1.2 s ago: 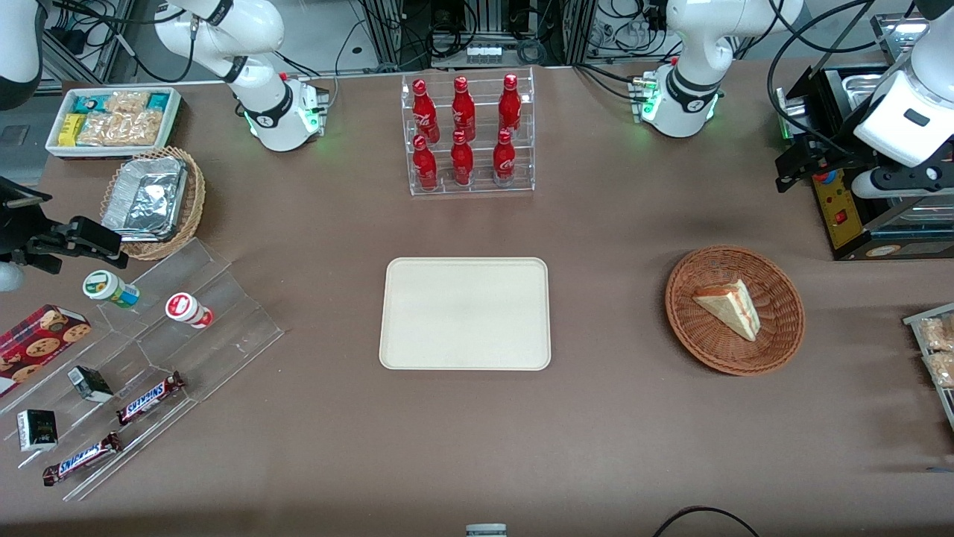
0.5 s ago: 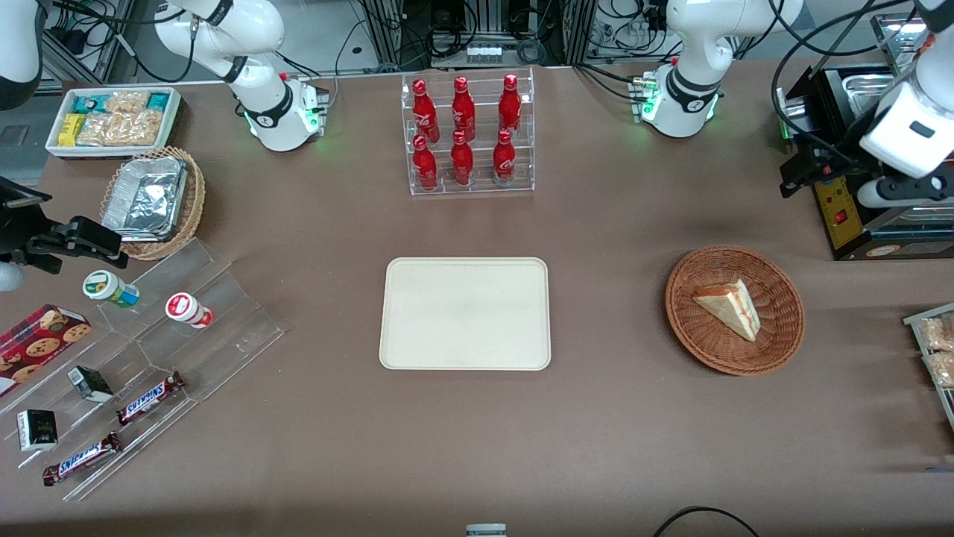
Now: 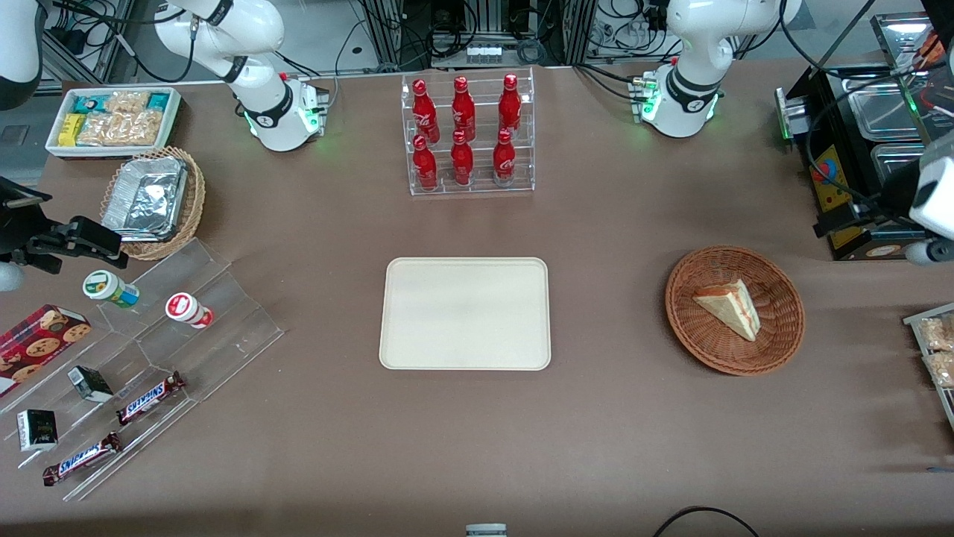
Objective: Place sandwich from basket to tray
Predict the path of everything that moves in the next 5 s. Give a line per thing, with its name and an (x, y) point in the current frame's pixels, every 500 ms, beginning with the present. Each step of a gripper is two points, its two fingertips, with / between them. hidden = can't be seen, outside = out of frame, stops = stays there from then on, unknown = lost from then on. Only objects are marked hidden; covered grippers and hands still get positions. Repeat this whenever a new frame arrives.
triangular sandwich: (730, 307) (730, 307) (730, 307) (730, 307) (730, 307) (730, 307) (730, 310) (709, 318) (646, 315) (582, 312) (530, 309)
gripper: (817, 230)/(871, 218) (800, 265)/(845, 246) (780, 291)/(811, 265) (755, 308)/(778, 278) (733, 313)/(756, 285) (720, 314)/(741, 288) (726, 303)/(737, 292) (699, 309)/(713, 301) (640, 306)/(652, 302) (566, 296)/(577, 294) (518, 290)/(530, 290)

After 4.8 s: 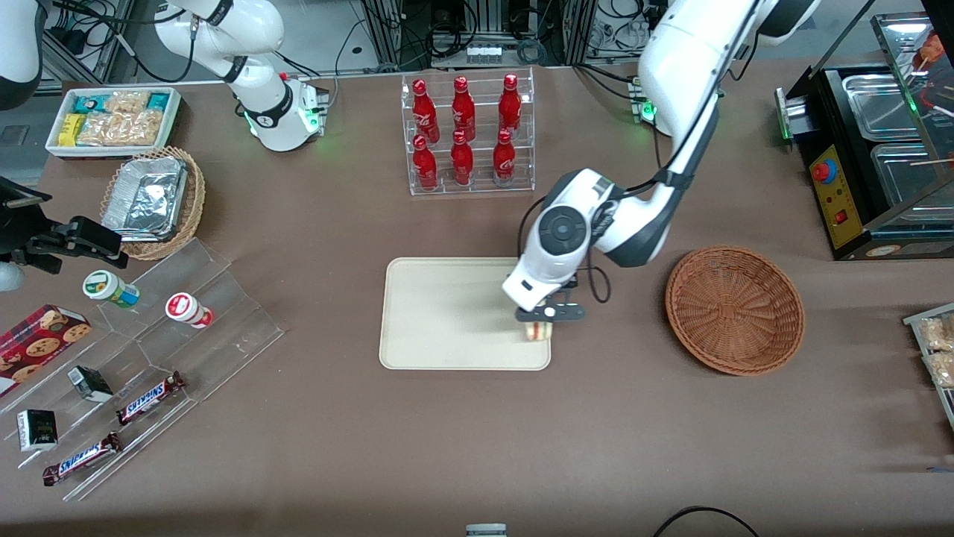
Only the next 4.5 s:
triangular sandwich: (538, 310) (512, 306) stops
gripper: (531, 293)/(543, 292) (507, 290)/(519, 290) (503, 293)/(522, 294) (491, 300)/(531, 300) (568, 309)/(614, 298) (675, 297)/(725, 283) (776, 264)/(830, 249) (814, 227)/(871, 213) (807, 211)/(870, 206) (807, 210)/(870, 206)

